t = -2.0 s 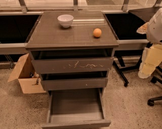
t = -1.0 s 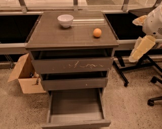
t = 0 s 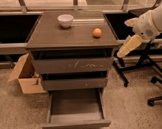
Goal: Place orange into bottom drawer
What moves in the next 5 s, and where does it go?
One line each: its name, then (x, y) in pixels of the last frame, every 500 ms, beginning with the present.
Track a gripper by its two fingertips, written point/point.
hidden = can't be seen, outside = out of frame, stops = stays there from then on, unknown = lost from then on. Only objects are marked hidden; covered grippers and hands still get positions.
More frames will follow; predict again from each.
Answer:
orange: (97, 33) (97, 33) (97, 33) (97, 33) (97, 33) (97, 33) (97, 33) (97, 33) (97, 33) (92, 30) (87, 28)
robot gripper: (119, 55)/(125, 23) (108, 51)/(116, 23) (105, 49)/(114, 24) (103, 47)/(112, 23) (99, 43)/(110, 21) (95, 41)/(107, 22) (90, 39)/(104, 24) (89, 39)/(102, 26) (88, 39)/(100, 27) (85, 35)/(94, 25) (82, 31)/(88, 23)

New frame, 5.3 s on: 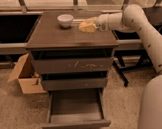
orange: (84, 26) (83, 32) (82, 39) (81, 48) (79, 54) (77, 58) (77, 68) (81, 78) (83, 84) (85, 88) (87, 93)
robot gripper: (80, 29)/(84, 22) (80, 36)/(83, 28) (80, 42)/(81, 34) (79, 52)/(79, 43) (77, 58)/(77, 49) (74, 62)/(75, 53) (75, 71)/(76, 63) (78, 81)/(79, 73) (81, 87)/(82, 79) (83, 92)/(84, 84) (85, 96)/(86, 88)

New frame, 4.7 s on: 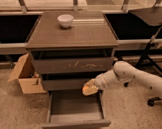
orange: (86, 90) (87, 94) (89, 98) (89, 102) (88, 104) (88, 105) (87, 105) (88, 106) (88, 106) (88, 106) hidden
robot gripper: (84, 93)/(85, 85) (86, 97)/(86, 90) (87, 102)/(87, 94) (88, 105)/(88, 98) (87, 107)/(87, 100) (86, 108)/(87, 101) (86, 108)/(86, 102) (86, 109)/(87, 103) (86, 109)/(88, 103) (86, 109)/(90, 101) (86, 112)/(94, 96)

